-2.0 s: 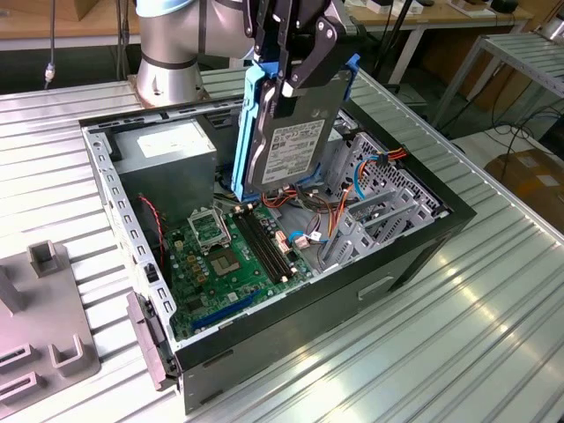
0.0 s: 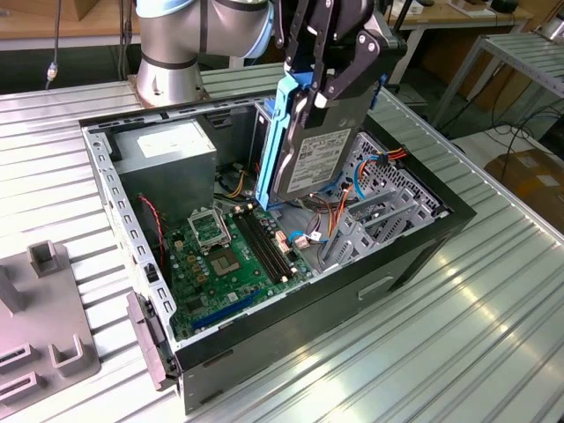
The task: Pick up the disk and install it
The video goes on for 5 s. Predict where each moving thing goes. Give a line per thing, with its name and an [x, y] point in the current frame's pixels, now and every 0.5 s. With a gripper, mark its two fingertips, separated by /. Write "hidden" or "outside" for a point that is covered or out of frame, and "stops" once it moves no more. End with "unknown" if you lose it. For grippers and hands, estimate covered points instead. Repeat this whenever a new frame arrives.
hard disk in blue caddy: [315, 138] [321, 143] [328, 148] [330, 150] [332, 151] [341, 157] [354, 157] [367, 155] [374, 156] [381, 157] [396, 153]
gripper: [299, 108]/[316, 125] [310, 116]/[327, 133] [314, 118]/[331, 136] [314, 118]/[331, 136] [314, 118]/[331, 136] [322, 126]/[340, 144] [341, 126]/[359, 143] [356, 124]/[373, 141] [364, 125]/[381, 142] [370, 126]/[388, 143] [383, 125]/[400, 141]

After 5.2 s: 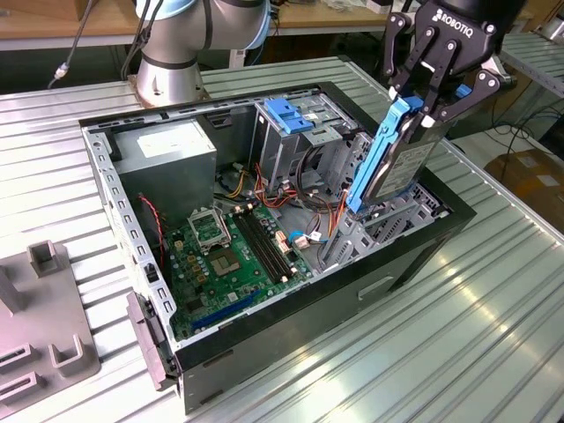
hard disk in blue caddy: [403, 152] [403, 152] [403, 152] [404, 152] [405, 154] [405, 158] [404, 160] [403, 163] [402, 165] [401, 169] [398, 173]
gripper: [390, 124]/[408, 139] [395, 122]/[412, 137] [395, 122]/[412, 137] [396, 123]/[413, 138] [397, 125]/[414, 140] [397, 128]/[414, 143] [397, 130]/[413, 145] [397, 133]/[413, 148] [396, 136]/[412, 151] [394, 140]/[410, 154] [392, 145]/[408, 160]

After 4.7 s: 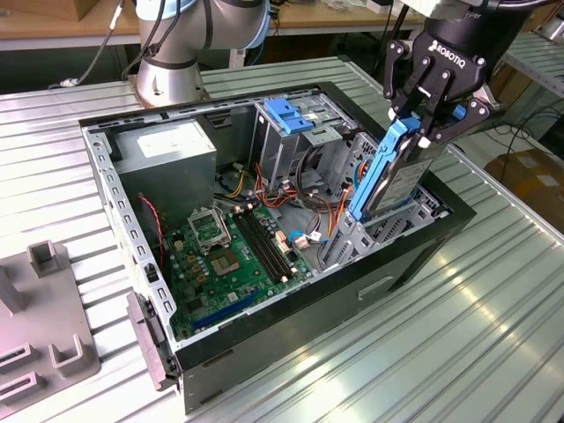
hard disk in blue caddy: [400, 170] [397, 175] [394, 179] [392, 184] [389, 189] [385, 195] [381, 200] [379, 204] [377, 207] [376, 210] [374, 212]
gripper: [393, 142]/[409, 157] [392, 145]/[407, 160] [389, 149]/[405, 164] [386, 156]/[401, 170] [383, 162]/[397, 177] [380, 168]/[394, 183] [377, 174]/[390, 188] [373, 181]/[386, 195] [370, 186]/[383, 200] stops

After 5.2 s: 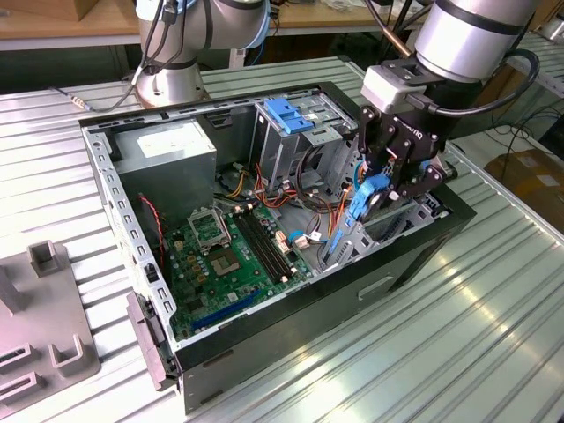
hard disk in blue caddy: [374, 213] [371, 218] [367, 223] [364, 228] stops
gripper: [369, 187]/[383, 201] [368, 185]/[384, 203] [373, 191]/[379, 198] [376, 194]/[376, 194] [376, 194]/[376, 194] [376, 194]/[376, 194] [377, 194]/[377, 194] [382, 192]/[382, 192] [389, 189]/[389, 189] [394, 187]/[394, 187] [396, 186]/[396, 186]

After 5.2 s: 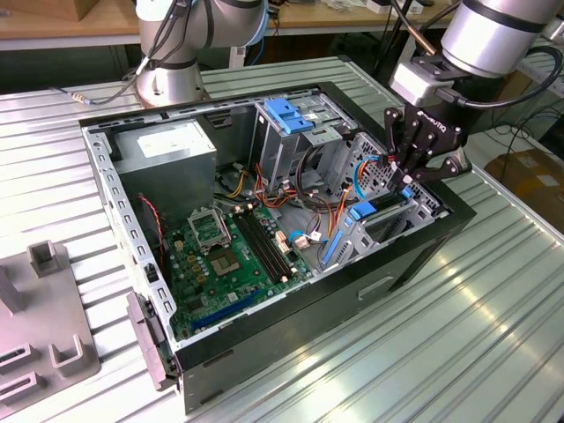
gripper: [396, 186]/[396, 186] [396, 186]/[397, 186] [397, 186]/[397, 186] [397, 186]/[397, 186] [399, 184]/[399, 184] [402, 183]/[402, 183] [403, 182]/[403, 182] [403, 182]/[404, 182] stops

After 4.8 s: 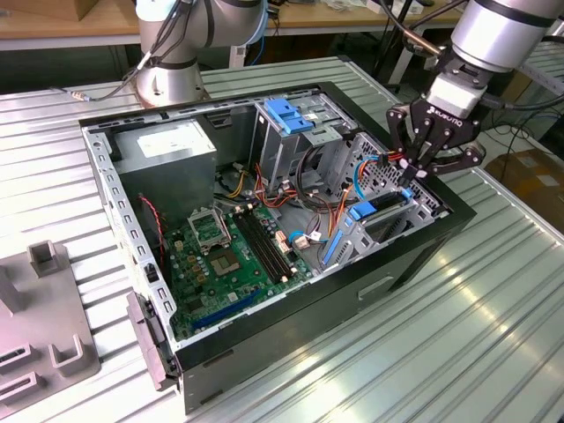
gripper: [406, 180]/[406, 180] [408, 177]/[409, 177] [411, 174]/[412, 174] [411, 173]/[411, 173] stops

